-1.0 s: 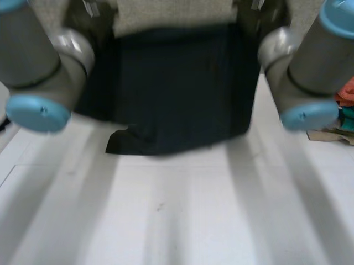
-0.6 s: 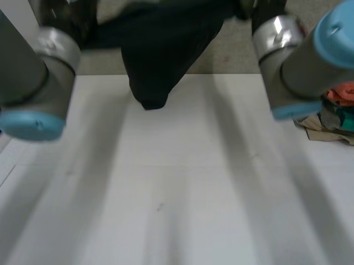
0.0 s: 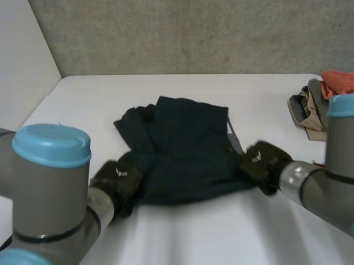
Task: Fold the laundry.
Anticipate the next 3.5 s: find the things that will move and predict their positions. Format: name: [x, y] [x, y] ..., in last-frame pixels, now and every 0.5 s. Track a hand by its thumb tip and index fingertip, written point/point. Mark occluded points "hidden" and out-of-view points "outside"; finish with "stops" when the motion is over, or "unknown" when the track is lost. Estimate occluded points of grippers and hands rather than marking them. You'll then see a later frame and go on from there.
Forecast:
dark shorts: [183, 155] [173, 189] [173, 189] [173, 181] [172, 173] [172, 173] [173, 180] [174, 186]
left robot hand: [131, 202]/[141, 181] [107, 155]/[129, 113] [123, 139]/[136, 123] [120, 179]/[137, 144] [118, 219]/[138, 166] [121, 239]/[142, 185] [128, 246]/[147, 202] [135, 253]/[153, 220]
right robot hand: [254, 182]/[240, 168] [256, 212]/[237, 197] [256, 212]/[238, 197] [250, 185]/[233, 169] [245, 158]/[229, 140] [248, 158]/[232, 141] [258, 178]/[241, 161] [267, 197]/[249, 181]

